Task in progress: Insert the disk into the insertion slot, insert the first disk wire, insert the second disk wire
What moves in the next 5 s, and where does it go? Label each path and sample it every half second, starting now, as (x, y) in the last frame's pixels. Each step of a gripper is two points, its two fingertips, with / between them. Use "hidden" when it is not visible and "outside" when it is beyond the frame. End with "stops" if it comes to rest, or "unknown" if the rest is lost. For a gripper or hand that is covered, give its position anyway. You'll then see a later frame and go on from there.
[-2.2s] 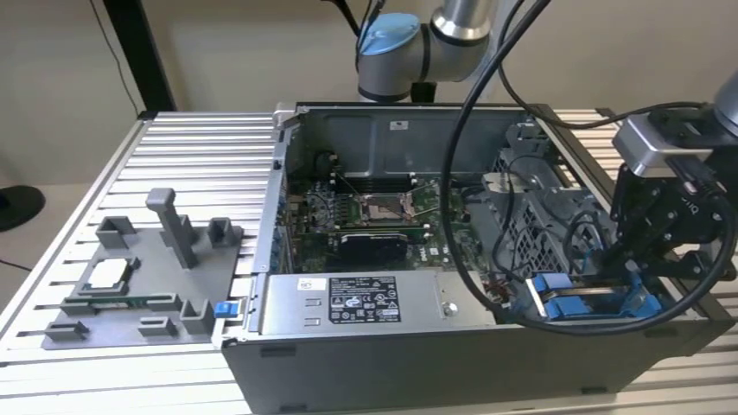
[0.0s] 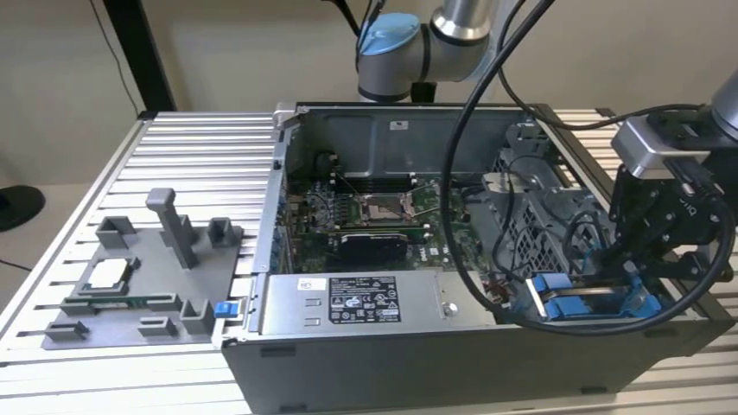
gripper: (614, 268)/(614, 268) (614, 268)/(614, 268) (612, 271)/(612, 271) (610, 275)/(610, 275) (609, 276)/(609, 276) (599, 233)/(638, 304) (609, 219)/(650, 290) (613, 213)/(656, 284) (623, 212)/(668, 283) (627, 213)/(674, 284) (624, 217)/(674, 288)

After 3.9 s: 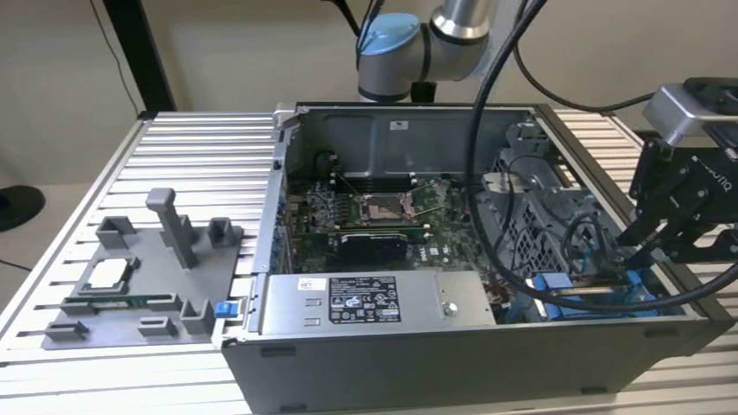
gripper: (620, 212)/(665, 283) (628, 212)/(674, 283) (625, 216)/(674, 287) (623, 219)/(675, 289) (621, 220)/(674, 290) (619, 220)/(670, 290) (617, 220)/(667, 290) (632, 259)/(632, 259) (632, 259)/(632, 259) (637, 251)/(637, 251) (643, 240)/(643, 240)

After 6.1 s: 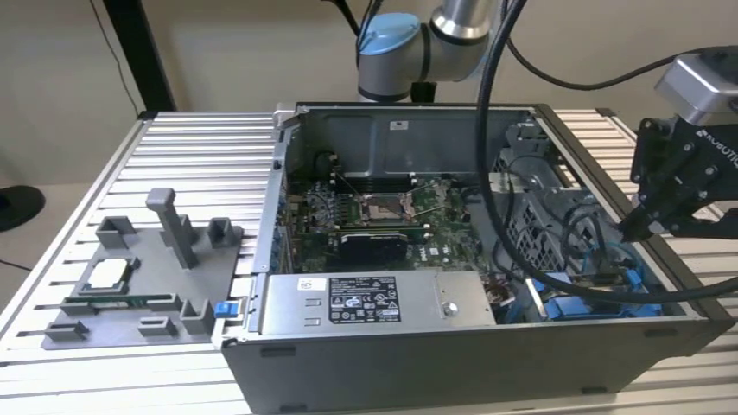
blue disk data cable: (600, 231) (590, 229) (580, 228) (579, 230) (578, 232) (578, 235) (576, 240) (575, 244) stops
gripper: (633, 233)/(633, 233) (623, 233)/(623, 233) (608, 234)/(608, 234) (599, 233)/(599, 233) (602, 237)/(602, 237) (606, 248)/(606, 248) (602, 256)/(602, 256) (599, 262)/(599, 262) stops

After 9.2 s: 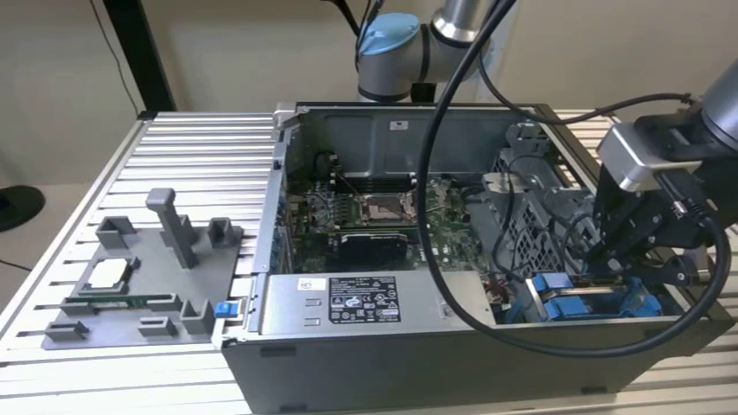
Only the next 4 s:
gripper: (599, 265)/(599, 265) (598, 267)/(598, 267) (597, 268)/(597, 268) (596, 270)/(596, 270) (595, 271)/(595, 271) (593, 275)/(593, 275) (591, 277)/(591, 277) (581, 233)/(621, 307) (590, 218)/(634, 293)

